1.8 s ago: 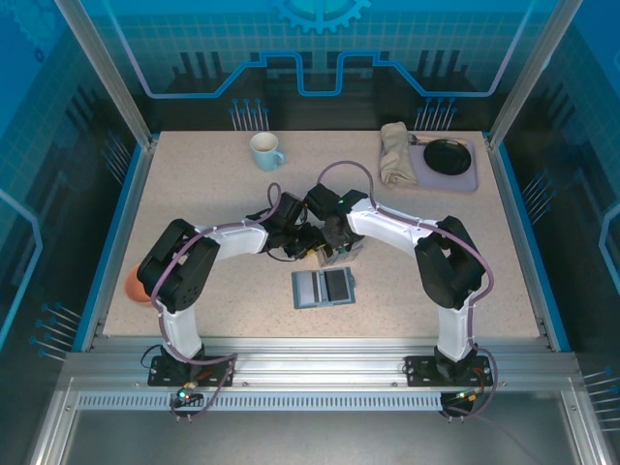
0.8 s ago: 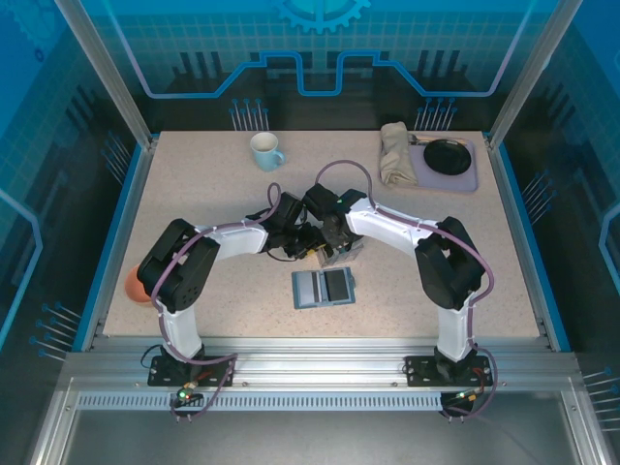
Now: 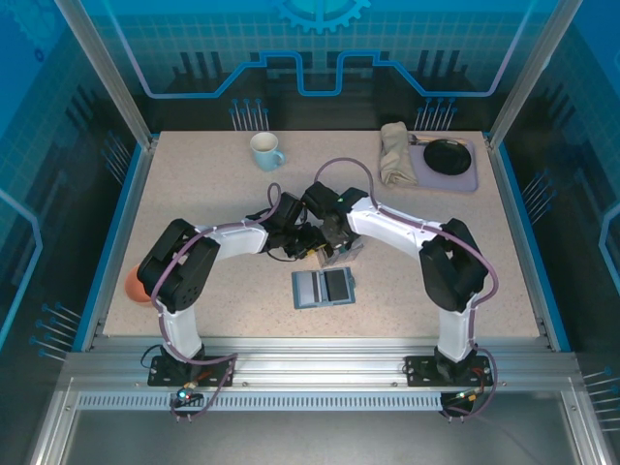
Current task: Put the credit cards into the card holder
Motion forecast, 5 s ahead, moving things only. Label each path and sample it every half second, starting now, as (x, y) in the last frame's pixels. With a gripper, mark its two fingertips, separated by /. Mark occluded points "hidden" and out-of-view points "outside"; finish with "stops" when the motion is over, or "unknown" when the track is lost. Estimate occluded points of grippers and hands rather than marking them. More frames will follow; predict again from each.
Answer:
green credit card with black stripe: (341, 245) (343, 243) (343, 260) (347, 278) (351, 284) (351, 284) (350, 283) stops
robot's left gripper: (316, 249)/(323, 245) (314, 251)/(322, 245) (301, 254)/(313, 245) (283, 288)/(297, 279) (286, 295)/(299, 288) stops
robot's right gripper: (347, 234)/(349, 233) (344, 230)/(344, 230) (353, 259)/(353, 259) (356, 281)/(356, 281) (357, 281)/(357, 281) (359, 282)/(359, 282) (355, 283)/(355, 283) (351, 280)/(351, 280) (357, 280)/(357, 280) (358, 282)/(358, 282) (352, 281)/(352, 281)

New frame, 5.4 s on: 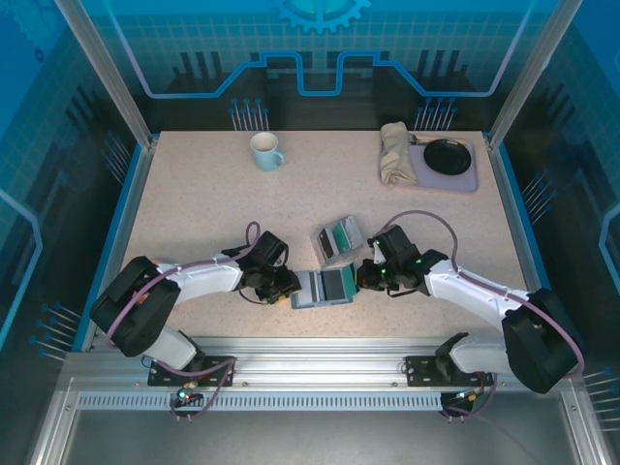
green credit card with black stripe: (351, 281) (352, 280) (347, 281) (343, 279) (338, 277) (334, 278) (330, 278) (334, 278) (338, 278) (345, 277) (347, 275)
robot's right gripper: (359, 280)/(359, 280) (360, 280)/(360, 280) (356, 280)/(356, 280) (351, 278)/(351, 278) (344, 277)/(344, 277) (342, 279)/(342, 279) (339, 278)/(339, 278) (345, 277)/(345, 277) (336, 277)/(336, 277) (356, 278)/(356, 278) (353, 268)/(353, 268)

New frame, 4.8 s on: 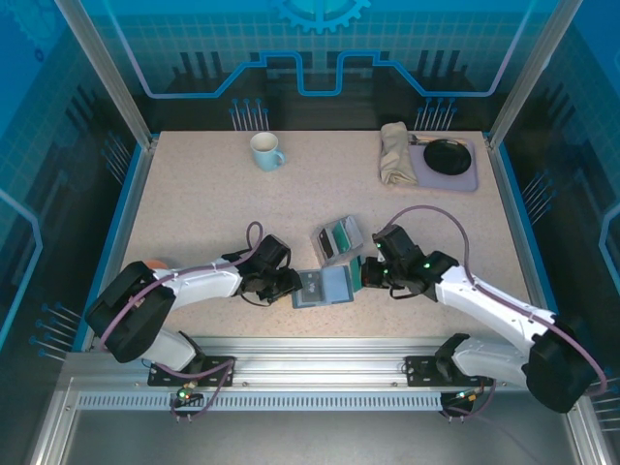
green credit card with black stripe: (357, 274) (330, 276) (325, 284) (323, 286) stops
robot's right gripper: (365, 274)/(365, 274) (339, 277)/(339, 277) (334, 285)/(334, 285) (333, 288)/(333, 288) (333, 287)/(333, 287) (333, 288)/(333, 288) (335, 284)/(335, 284) (332, 289)/(332, 289) (332, 291)/(332, 291) stops

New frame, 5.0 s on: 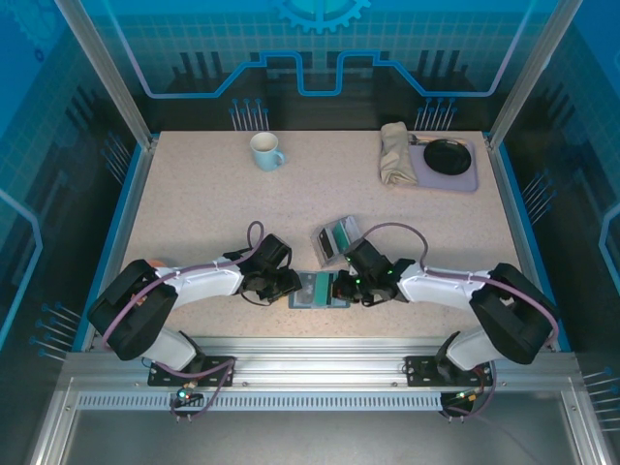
green credit card with black stripe: (324, 289) (320, 287) (319, 286) (321, 285) (323, 285) (318, 286) (313, 285) (311, 284) (310, 282) (312, 285) (315, 287)
robot's right gripper: (335, 293)/(335, 293) (330, 292)/(331, 292) (324, 287)/(327, 287) (334, 285)/(334, 285) (330, 286)/(330, 286) (326, 288)/(326, 288) (320, 288)/(320, 288) (316, 288)/(319, 289) (313, 282)/(319, 283) (318, 288)/(322, 288) (323, 287)/(332, 288)

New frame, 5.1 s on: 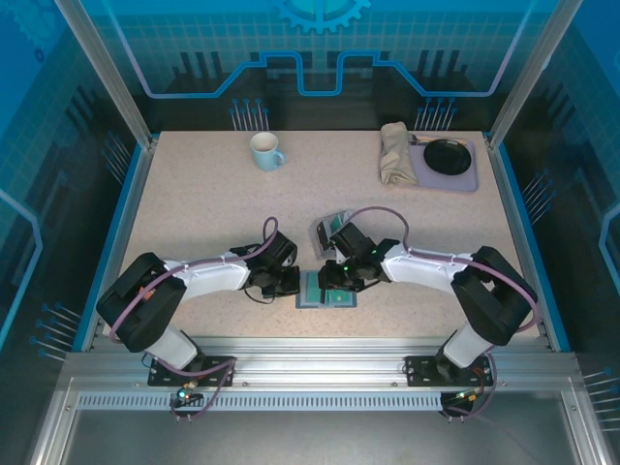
robot's left gripper: (296, 291)/(296, 291) (296, 291)/(296, 291) (290, 291)/(297, 290) (300, 281)/(312, 278) (323, 287)/(334, 283) (323, 289)/(336, 286) (326, 290)/(335, 286) (328, 289)/(337, 285) (328, 290)/(334, 287) (327, 290)/(334, 288) (331, 286)/(339, 284)
robot's right gripper: (322, 285)/(330, 285) (315, 283)/(322, 284) (336, 274)/(344, 275) (338, 283)/(343, 283) (344, 288)/(346, 288) (344, 287)/(345, 288) (345, 286)/(346, 287) (348, 286)/(352, 287) (348, 285)/(354, 287) (350, 286)/(358, 288) (353, 284)/(362, 287)

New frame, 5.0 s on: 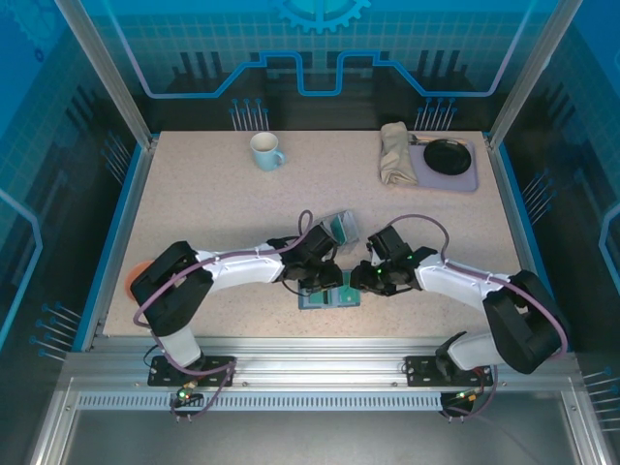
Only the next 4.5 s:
green credit card with chip: (349, 288) (349, 288) (351, 284) (350, 273) (344, 261) (341, 258) (338, 261) (331, 272) (325, 283) (324, 288)
robot's left gripper: (331, 286)/(338, 284) (336, 288)/(339, 288) (334, 287)/(341, 285) (323, 279)/(336, 273) (336, 262)/(344, 254) (334, 256)/(337, 253) (328, 257)/(329, 257) (326, 283)/(326, 283) stops
robot's right gripper: (353, 284)/(362, 287) (354, 290)/(359, 291) (357, 284)/(358, 284) (358, 273)/(358, 273) (350, 261)/(351, 261) (350, 260)/(350, 261) (353, 261)/(360, 265) (350, 280)/(354, 281) (347, 284)/(352, 285) (350, 288)/(356, 289)

